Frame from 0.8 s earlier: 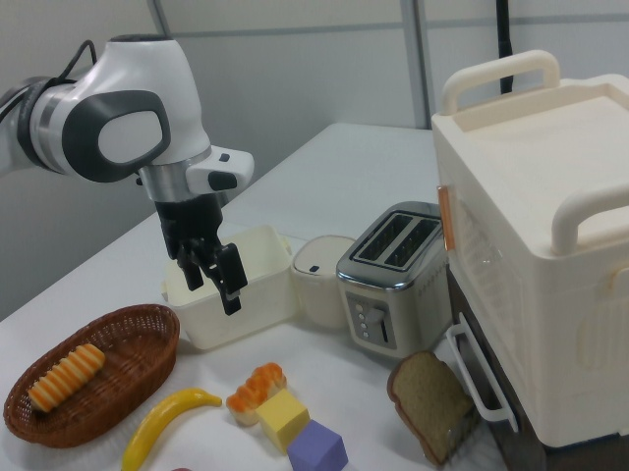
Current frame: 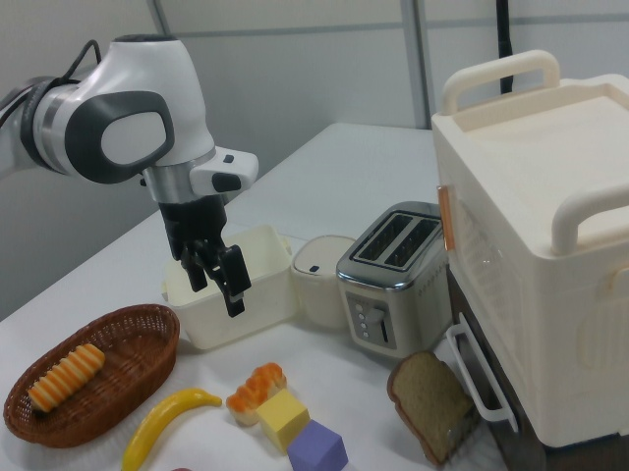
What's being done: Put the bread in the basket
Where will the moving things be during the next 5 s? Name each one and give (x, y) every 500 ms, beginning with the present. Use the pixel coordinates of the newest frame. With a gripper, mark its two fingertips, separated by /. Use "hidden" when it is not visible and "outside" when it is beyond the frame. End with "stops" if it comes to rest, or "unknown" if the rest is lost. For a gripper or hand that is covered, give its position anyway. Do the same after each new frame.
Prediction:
orange braided bread roll: (257, 393) (257, 393) (257, 393) (257, 393) (257, 393) (257, 393) (256, 394) (256, 394) (240, 390) (191, 375) (141, 361)
gripper: (237, 312)/(203, 290) (237, 313)/(203, 291) (239, 317)/(206, 295) (242, 323)/(209, 300) (241, 323)/(208, 301) (230, 330)/(196, 311) (259, 357)/(228, 338) (274, 387)/(247, 371) (268, 386)/(257, 380) (214, 332)/(210, 330) (130, 332)/(124, 329)

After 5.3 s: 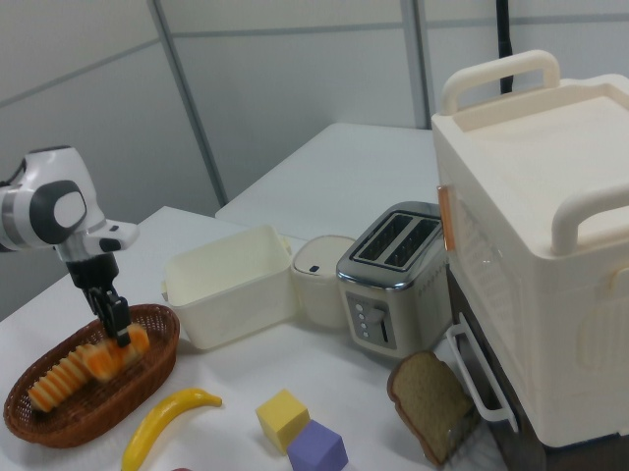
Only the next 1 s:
orange braided bread roll: (116, 353) (115, 360) (114, 368)
gripper: (126, 344)/(116, 337) (138, 334)/(120, 321) (220, 320)/(196, 301)

